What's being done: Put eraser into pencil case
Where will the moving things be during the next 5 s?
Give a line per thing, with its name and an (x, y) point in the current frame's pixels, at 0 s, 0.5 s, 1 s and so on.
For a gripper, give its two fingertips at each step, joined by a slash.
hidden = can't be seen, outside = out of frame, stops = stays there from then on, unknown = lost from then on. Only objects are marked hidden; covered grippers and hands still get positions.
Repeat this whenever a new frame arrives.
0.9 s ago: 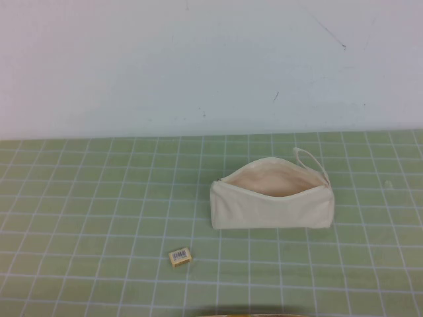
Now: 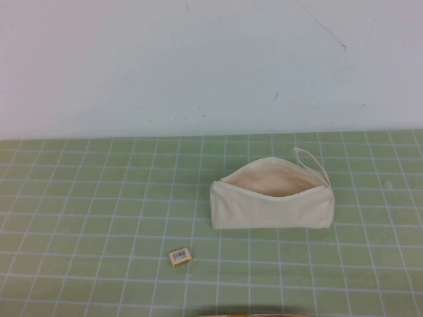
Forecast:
robot's left gripper: outside outside (7, 273)/(7, 273) (86, 206)/(86, 206) (154, 248)/(161, 250) (168, 254)/(202, 251) (169, 259)/(192, 257) (179, 213)/(199, 214) (241, 161)/(260, 162) (238, 168)/(273, 172) (203, 184)/(203, 184)

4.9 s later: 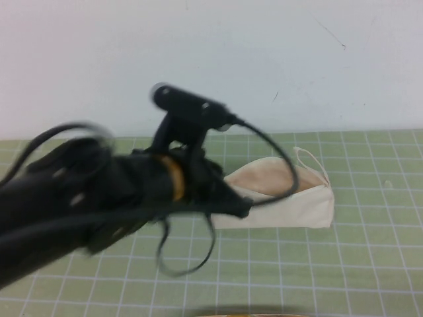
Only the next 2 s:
robot's left gripper: (214, 176)/(215, 176) (110, 226)/(110, 226) (20, 279)/(21, 279) outside outside

